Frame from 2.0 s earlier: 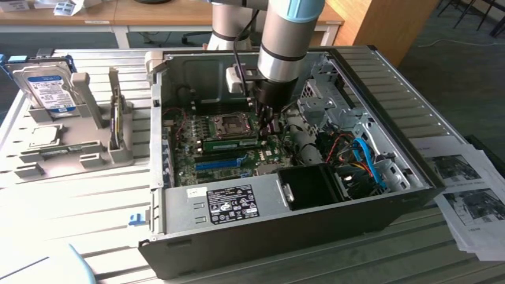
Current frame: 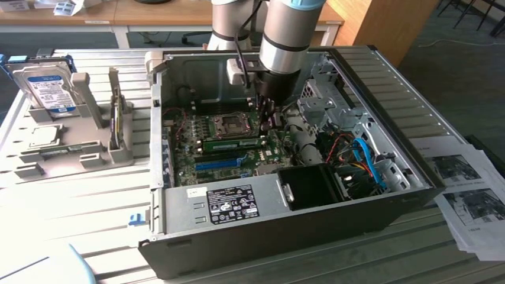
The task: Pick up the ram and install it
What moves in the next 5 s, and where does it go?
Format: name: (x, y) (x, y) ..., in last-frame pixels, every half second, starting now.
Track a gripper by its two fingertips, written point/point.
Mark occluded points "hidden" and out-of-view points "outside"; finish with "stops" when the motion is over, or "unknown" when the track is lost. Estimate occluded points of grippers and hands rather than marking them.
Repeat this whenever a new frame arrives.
robot gripper: (263, 136)/(262, 133) (262, 135)/(262, 133) (261, 135)/(261, 133) (258, 135)/(258, 133) (255, 135)/(254, 133) (251, 136)/(250, 134) (247, 137)/(246, 134) (243, 137)/(242, 135) (239, 137)/(238, 135) (235, 138)/(234, 136) (231, 138)/(231, 136)

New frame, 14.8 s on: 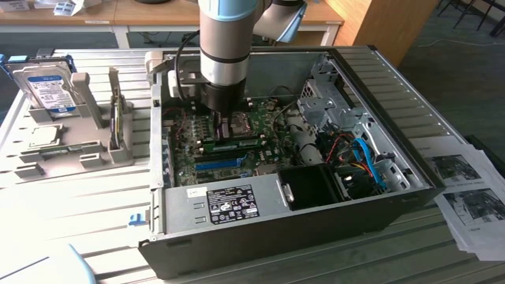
robot gripper: (219, 144)/(219, 141) (219, 144)/(219, 141) (219, 144)/(219, 141) (219, 144)/(219, 141) (220, 140)/(220, 137) (220, 136)/(220, 133) (220, 132)/(220, 129) (220, 128)/(220, 126) (221, 125)/(221, 122) (221, 121)/(221, 118) (221, 117)/(221, 115)

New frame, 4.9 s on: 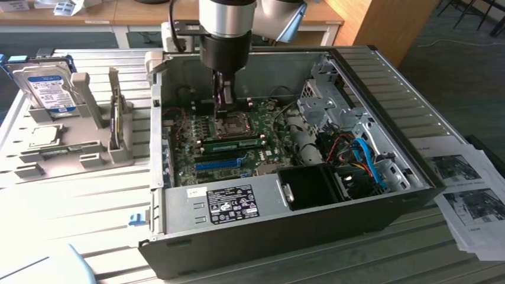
robot gripper: (221, 118)/(221, 115) (221, 114)/(221, 112) (221, 111)/(221, 108) (222, 107)/(222, 105) (222, 104)/(222, 102) (222, 102)/(222, 99) (222, 100)/(222, 97) (222, 98)/(222, 96) stops

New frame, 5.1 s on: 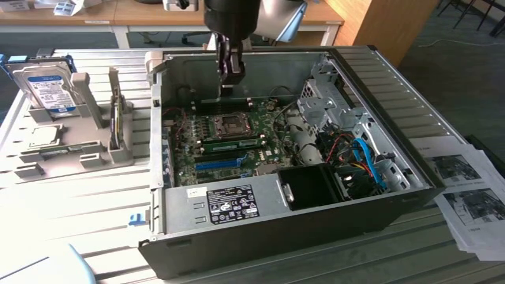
robot gripper: (226, 96)/(226, 94) (231, 96)/(231, 94) (236, 96)/(236, 93) (240, 95)/(240, 93) stops

